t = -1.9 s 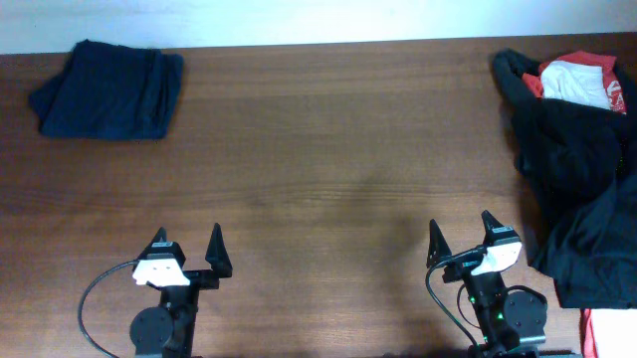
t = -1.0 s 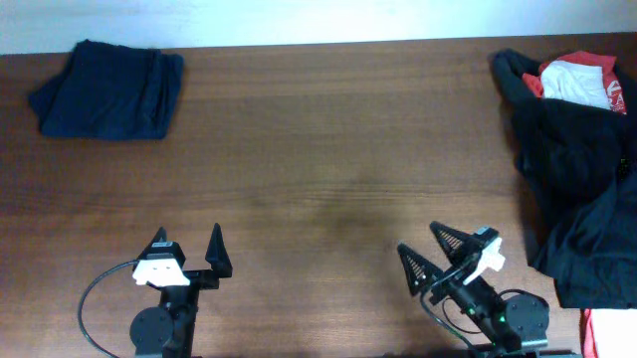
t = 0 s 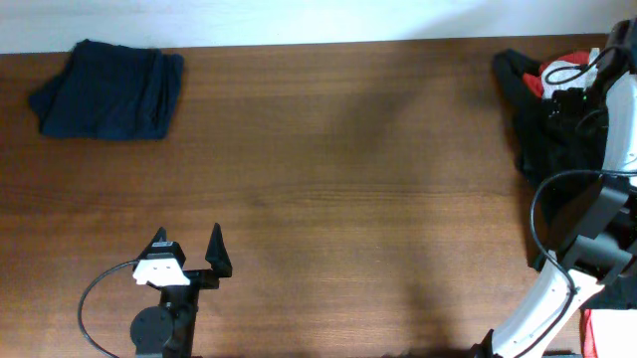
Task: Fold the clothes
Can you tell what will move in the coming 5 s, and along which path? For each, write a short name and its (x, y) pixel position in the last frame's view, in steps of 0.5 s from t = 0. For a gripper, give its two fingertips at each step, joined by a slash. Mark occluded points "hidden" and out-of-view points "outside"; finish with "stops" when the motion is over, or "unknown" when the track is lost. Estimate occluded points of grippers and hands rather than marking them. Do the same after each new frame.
black shorts: (585, 202) (581, 189) (445, 185) (353, 211) (353, 211) (353, 211) (353, 211) (347, 211) (304, 211) (268, 186) (246, 180)
robot's left gripper: (164, 230)/(215, 225) (164, 230)/(215, 225) (164, 230)/(215, 225) (164, 230)/(215, 225) (175, 226)/(226, 228) (156, 241)/(195, 213) (203, 238)/(203, 238) (203, 237)/(203, 237) (108, 185)/(108, 185) (38, 109)/(38, 109) (83, 131)/(83, 131)
robot's right gripper: (557, 121)/(611, 125) (555, 146)/(556, 146) (279, 139)/(280, 139) (346, 149)/(395, 133) (390, 259)/(441, 257) (365, 274)/(413, 269) (363, 280)/(408, 287) (374, 292)/(374, 292) (452, 174)/(452, 174) (484, 82)/(485, 82) (340, 102)/(341, 102)

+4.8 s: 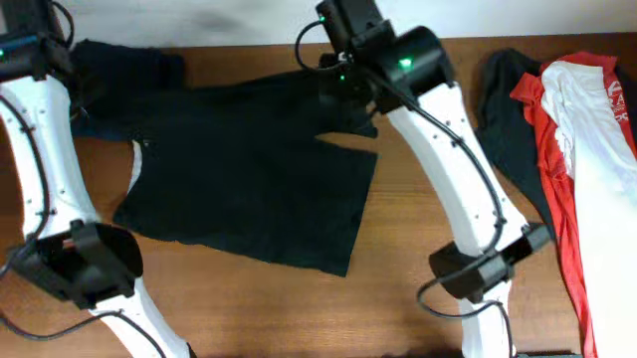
black shorts: (247, 171) (244, 194) (258, 201) (276, 204) (291, 206) (291, 206) (292, 206) (296, 209) (301, 215) (305, 220) (304, 223)
robot's left gripper: (77, 107)/(77, 107) (106, 178)/(106, 178) (104, 203)/(122, 193) (146, 213)/(146, 213) (190, 196)/(192, 195) (238, 228)/(238, 228) (263, 234)/(263, 234) (201, 271)/(201, 271) (220, 263)/(220, 263) (232, 196)/(234, 196) (186, 218)/(186, 218)
robot's right gripper: (344, 79)/(344, 79) (342, 159)/(343, 159) (329, 189)/(364, 181) (326, 232)/(326, 232) (385, 192)/(397, 192) (398, 189)/(398, 189) (345, 233)/(346, 233) (393, 244)/(396, 244) (390, 255)/(390, 255) (404, 211)/(404, 211) (412, 205)/(416, 206)

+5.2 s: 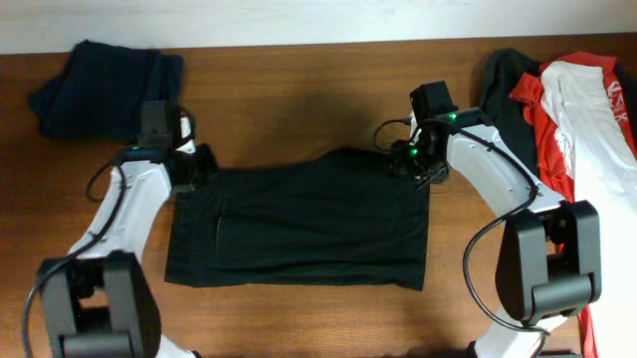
black shorts: (302, 224) (301, 226) (300, 226) (301, 226) (286, 222) (297, 221) (315, 223) (315, 223) (315, 223) (324, 220) (351, 224)
robot's left gripper: (205, 173)/(213, 170) (182, 187)/(197, 181) (109, 244)/(142, 217) (176, 234)/(196, 221) (163, 190)/(163, 190) (309, 192)/(309, 192) (271, 188)/(301, 189) (234, 212)/(280, 211) stops
robot's right gripper: (393, 170)/(412, 172) (424, 152)/(465, 158) (385, 168)/(441, 164) (382, 210)/(442, 194) (374, 228)/(430, 214) (452, 185)/(510, 198) (414, 201)/(462, 210) (349, 185)/(375, 184) (354, 186)/(371, 185) (378, 183)/(378, 183) (407, 217)/(438, 217)

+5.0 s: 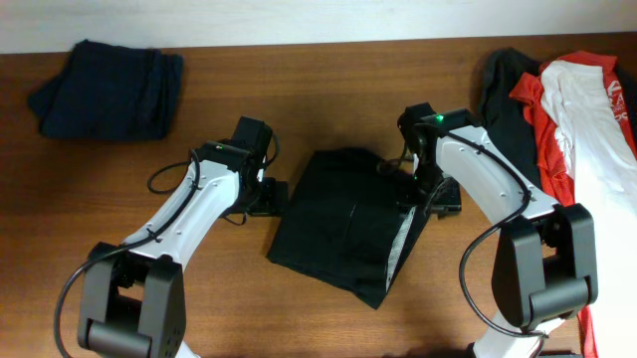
black shorts: (351, 224) (356, 229) (358, 232) (341, 218) (313, 195) (285, 171) (273, 161) (254, 139) (190, 72) (157, 69) (144, 78)
robot's left gripper: (234, 210)/(280, 208) (215, 210)/(261, 203) (242, 208)/(285, 203) (308, 229)/(328, 230) (243, 157)/(248, 157) (187, 112)/(228, 113) (209, 145)/(234, 145) (203, 99)/(203, 99) (152, 39)/(152, 39) (120, 35)/(120, 35) (90, 47)/(90, 47)
robot's right gripper: (407, 217)/(438, 217) (365, 274)/(365, 274) (391, 201)/(438, 204) (452, 173)/(499, 188) stops

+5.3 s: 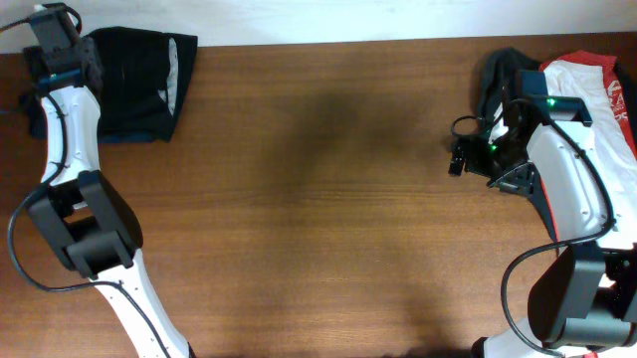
black shorts: (135, 84) (131, 83) (126, 89) (123, 96) (123, 96) (124, 96) (124, 92) (125, 89) stops
folded navy garment: (102, 94) (101, 96) (95, 101) (90, 105) (90, 105) (91, 105) (97, 103) (103, 101) stops
robot's left gripper: (38, 58)/(78, 51) (103, 105)/(103, 105) (60, 97)/(110, 85) (139, 145)/(151, 141) (72, 155)/(72, 155) (110, 160)/(110, 160) (150, 143)/(152, 141) (101, 178)/(115, 164) (109, 146)/(137, 119) (200, 194)/(252, 201) (201, 227)/(253, 254)

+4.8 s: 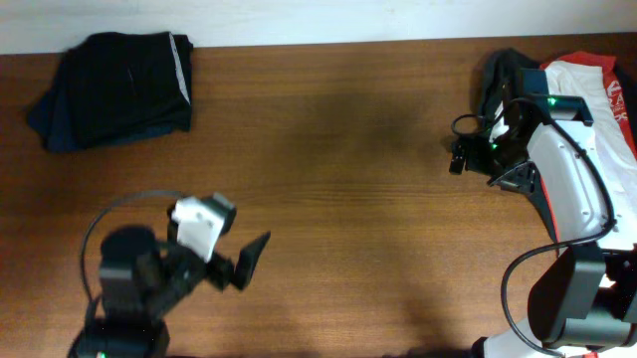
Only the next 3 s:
robot's left gripper: (219, 199)/(267, 230) (171, 217)/(227, 226) (159, 228)/(212, 226) stops
robot's right gripper: (453, 171)/(500, 185) (453, 171)/(500, 186) (453, 171)/(500, 186) (481, 152)/(537, 166) (446, 216)/(495, 211) (444, 215)/(492, 211) (441, 218)/(490, 214)

